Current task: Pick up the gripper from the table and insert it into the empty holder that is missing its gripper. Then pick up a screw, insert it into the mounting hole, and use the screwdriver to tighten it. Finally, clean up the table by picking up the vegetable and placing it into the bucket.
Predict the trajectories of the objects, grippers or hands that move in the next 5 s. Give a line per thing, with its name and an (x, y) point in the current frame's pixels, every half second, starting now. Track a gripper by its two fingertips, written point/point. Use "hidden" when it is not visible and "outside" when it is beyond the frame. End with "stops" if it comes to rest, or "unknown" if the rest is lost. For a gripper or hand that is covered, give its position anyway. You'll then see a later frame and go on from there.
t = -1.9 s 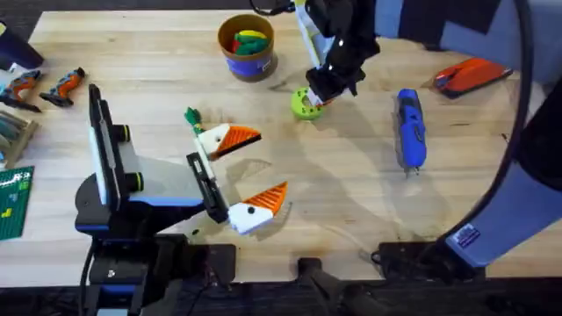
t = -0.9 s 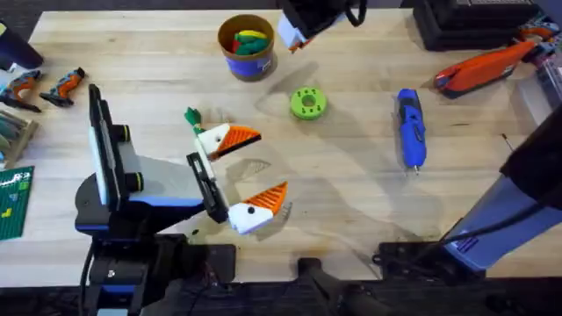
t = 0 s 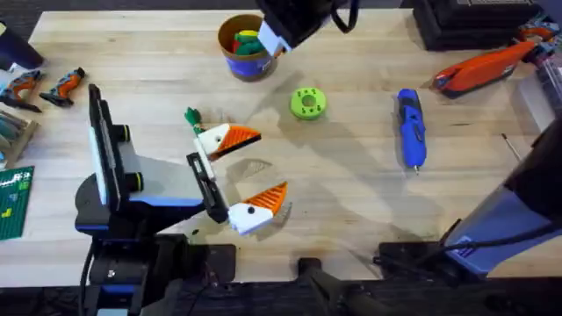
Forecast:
right gripper: (274, 58)/(277, 55) (266, 67)/(268, 64) (252, 80)/(253, 78) (238, 102)/(240, 100) (238, 113)/(240, 111) (231, 123)/(233, 121) (222, 131)/(224, 129) (220, 134)/(222, 132) stops

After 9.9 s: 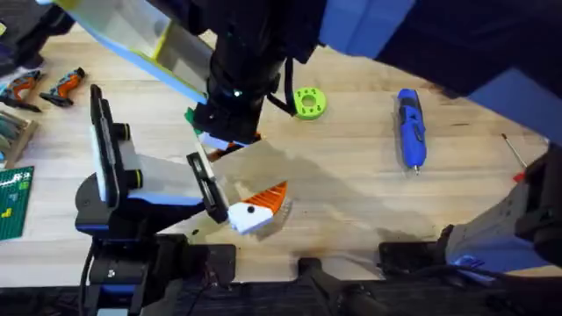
right gripper: (217, 140)/(219, 138) (217, 142)/(219, 140) (217, 141)/(219, 138) (217, 140)/(219, 137) (217, 141)/(218, 138) (216, 141)/(218, 139) (216, 143)/(218, 140) (216, 144)/(218, 140) (215, 148)/(221, 134) (213, 155)/(227, 120) (225, 136)/(251, 89)

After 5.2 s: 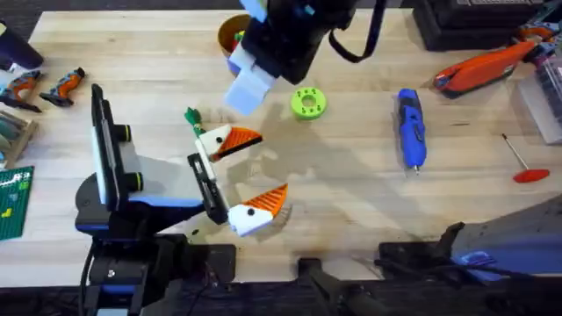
small black screw: (220, 140) (220, 140) (220, 140) (224, 151) (229, 163) stops
left gripper: (263, 138)/(287, 183) (263, 138)/(287, 183) (263, 138)/(287, 183) (268, 147)/(281, 172) (273, 157)/(275, 160) stops
right gripper: (239, 111)/(272, 67) (335, 96)/(376, 66) (402, 97)/(451, 84) (406, 97)/(456, 91) (410, 97)/(460, 97) (401, 105)/(449, 109) (396, 114)/(442, 116) (390, 118)/(434, 119) (383, 115)/(426, 117) (380, 117)/(423, 118) (390, 116)/(423, 118)

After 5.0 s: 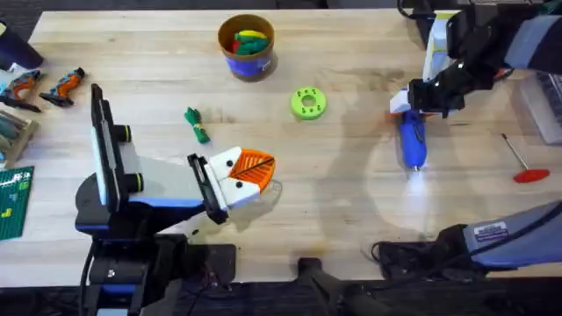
blue electric screwdriver: (412, 130) (409, 131) (432, 72) (371, 33) (313, 4) (269, 15) (239, 47) (230, 63) (226, 73) (219, 75) (214, 79)
right gripper: (390, 116)/(423, 118) (395, 115)/(421, 118) (421, 52)/(447, 54) outside outside outside (214, 15)/(224, 0) (211, 38)/(221, 12) (206, 66)/(218, 28) (199, 77)/(212, 31) (194, 82)/(207, 36)

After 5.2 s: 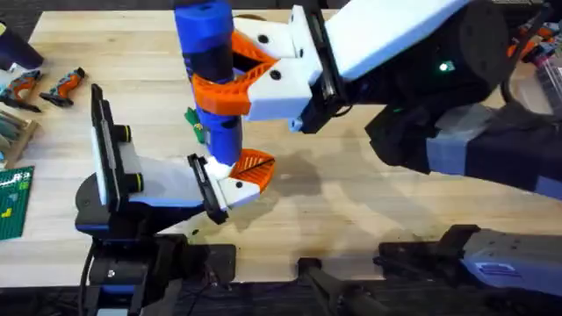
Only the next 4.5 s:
blue electric screwdriver: (212, 82) (212, 83) (208, 85) (207, 85) (206, 85) (211, 80) (236, 61) (261, 41) (350, 47) (406, 85)
right gripper: (192, 85)/(205, 39) (191, 87)/(205, 40) (188, 92)/(201, 45) (187, 92)/(200, 44) (185, 91)/(199, 44) (189, 83)/(202, 39) (213, 47)/(225, 22) (237, 11)/(247, 4) (329, 17)/(348, 9) (378, 79)/(395, 64)

